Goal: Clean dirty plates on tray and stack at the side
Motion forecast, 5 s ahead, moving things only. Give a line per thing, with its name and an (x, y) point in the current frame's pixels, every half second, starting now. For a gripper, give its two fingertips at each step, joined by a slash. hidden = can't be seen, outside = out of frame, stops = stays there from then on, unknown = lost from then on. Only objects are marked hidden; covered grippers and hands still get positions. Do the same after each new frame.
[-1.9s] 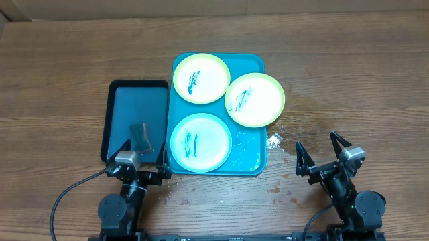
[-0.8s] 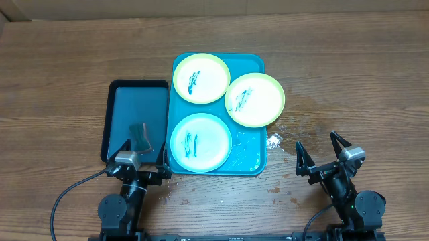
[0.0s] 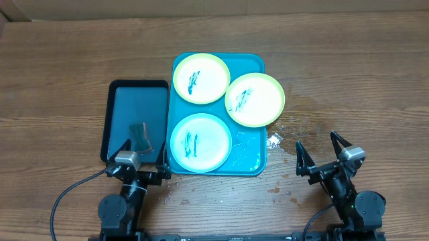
dark green sponge: (140, 137) (140, 137) (140, 137) (140, 137) (140, 137) (140, 137) (140, 137) (140, 138) (140, 138) (139, 141) (154, 142)
robot's left gripper: (131, 141)/(164, 142) (131, 141)/(164, 142) (119, 130)/(157, 136) (124, 111)/(162, 116) (150, 105)/(181, 107) (125, 132)/(159, 120) (126, 138)/(158, 122) (141, 144)/(152, 138) (126, 143)/(146, 134) (139, 143)/(140, 143) (143, 122)/(144, 122)
robot's right gripper: (298, 142)/(331, 132) (293, 147)/(325, 130) (303, 120)/(337, 108) (280, 88)/(304, 83) (230, 122)/(259, 122) (227, 138)/(242, 139) (230, 143)/(231, 143) (231, 143)/(231, 143) (232, 144)/(232, 144) (232, 145)/(232, 145) (234, 138)/(235, 138)

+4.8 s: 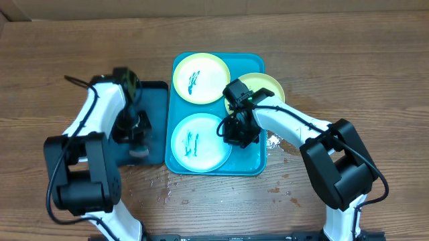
dark green sponge: (139, 144) (176, 138) (199, 135) (180, 140) (204, 138) (193, 147) (187, 140) (208, 144) (191, 151) (185, 134) (203, 117)
robot's left gripper: (138, 143)/(138, 143) (187, 115)/(187, 115) (200, 135)/(200, 135) (170, 138)/(170, 138) (216, 141)/(216, 141) (183, 148)/(184, 148) (179, 138)/(179, 138) (218, 144)/(218, 144) (176, 151)/(176, 151) (178, 131)/(178, 131) (205, 113)/(205, 112)

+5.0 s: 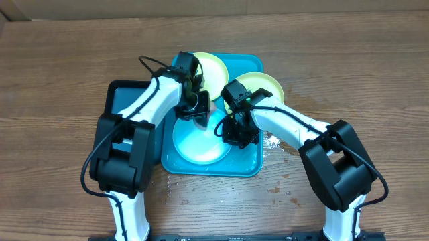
light blue plate: (202, 135) (202, 137) (202, 136) (179, 107) (118, 90) (101, 94) (97, 92) (95, 89) (101, 85) (157, 55) (274, 46)
dark green sponge: (202, 118) (171, 124) (145, 128) (145, 125) stops
robot's left gripper: (204, 114)/(205, 114) (142, 101)/(143, 101) (129, 139)/(158, 129) (91, 99)/(126, 81) (69, 110)/(112, 92) (64, 116)/(109, 97) (64, 115)/(109, 97) (64, 115)/(109, 97) (64, 115)/(109, 97) (68, 114)/(112, 96) (84, 108)/(124, 91)
robot's right gripper: (232, 144)/(232, 144) (232, 144)/(232, 144) (233, 145)/(233, 145) (214, 88)/(214, 88) (141, 72)/(141, 72) (138, 74)/(138, 74) (133, 70)/(133, 70) (132, 65)/(132, 65) (132, 66)/(132, 66) (182, 49)/(182, 49) (338, 55)/(338, 55)

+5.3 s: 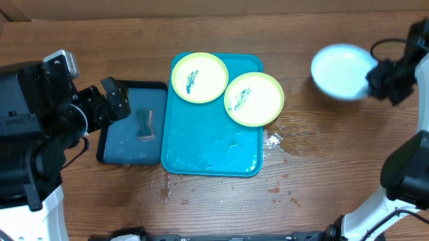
light blue plate: (345, 72) (303, 118) stops
yellow plate: (253, 100) (253, 100) (253, 100) (253, 100) (253, 101) (250, 106) (223, 118) (209, 138) stops
robot's left gripper: (86, 106)/(126, 89) (86, 105)/(126, 89) (86, 104)/(127, 90) (86, 105)/(127, 91) (86, 106)/(128, 93) (86, 106)/(128, 93) (95, 120)/(133, 104) (119, 129)/(149, 115) (137, 133)/(153, 127) (139, 137)/(156, 129) (144, 119)/(152, 115)
robot's right gripper: (368, 97)/(368, 98) (322, 141)/(324, 142) (303, 105)/(314, 110) (277, 99)/(287, 100) (277, 97)/(286, 99) (281, 112)/(281, 112) (241, 124)/(241, 124) (238, 126)/(250, 125) (241, 115)/(256, 113) stops

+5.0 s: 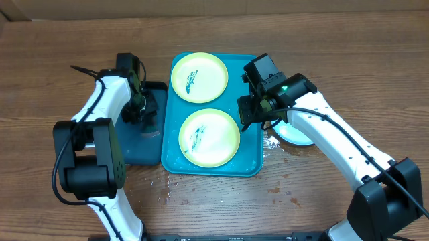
dark green sponge: (149, 124) (145, 134) (126, 114) (168, 122) (201, 136) (190, 133) (192, 133) (198, 141) (191, 147) (202, 143) (213, 138)
robot's left gripper: (144, 119)/(152, 115) (143, 127)/(143, 127) (124, 105)/(124, 105) (171, 105)/(172, 105) (210, 131)/(210, 131) (181, 125)/(181, 125) (203, 123)/(203, 123) (206, 140)/(206, 140) (172, 142)/(172, 142) (192, 123)/(192, 123) (221, 131)/(223, 131)
robot's right gripper: (241, 115)/(256, 113) (249, 109)/(260, 109) (236, 121)/(249, 121) (236, 133)/(237, 133) (235, 134)/(236, 134) (232, 134)/(233, 134) (233, 135)/(233, 135) (233, 135)/(234, 135) (230, 137)/(230, 137) (235, 137)/(235, 137) (236, 137)/(236, 137)

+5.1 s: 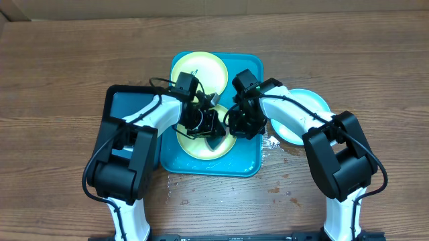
yellow plate: (206, 131) (204, 133) (204, 134) (204, 135) (199, 123) (169, 106) (114, 107) (117, 109) (116, 108) (109, 101) (102, 93)
dark green sponge: (215, 137) (198, 147) (181, 141) (148, 137) (133, 145) stops
robot's left gripper: (223, 134)/(225, 134) (204, 150)/(204, 150) (172, 135)/(172, 135) (129, 121)/(129, 121) (119, 141)/(140, 132) (88, 89)/(125, 72) (81, 105)/(124, 91) (81, 99)/(124, 85) (79, 97)/(121, 82) (77, 95)/(120, 80) (76, 93)/(119, 78)
robot's right gripper: (236, 137)/(236, 137) (234, 137)/(234, 137) (234, 138)/(234, 138) (235, 138)/(235, 138) (241, 138)/(241, 138) (188, 82)/(188, 82) (143, 86)/(144, 86) (137, 86)/(137, 86) (133, 82)/(133, 82) (126, 75)/(127, 75) (127, 67)/(127, 67)

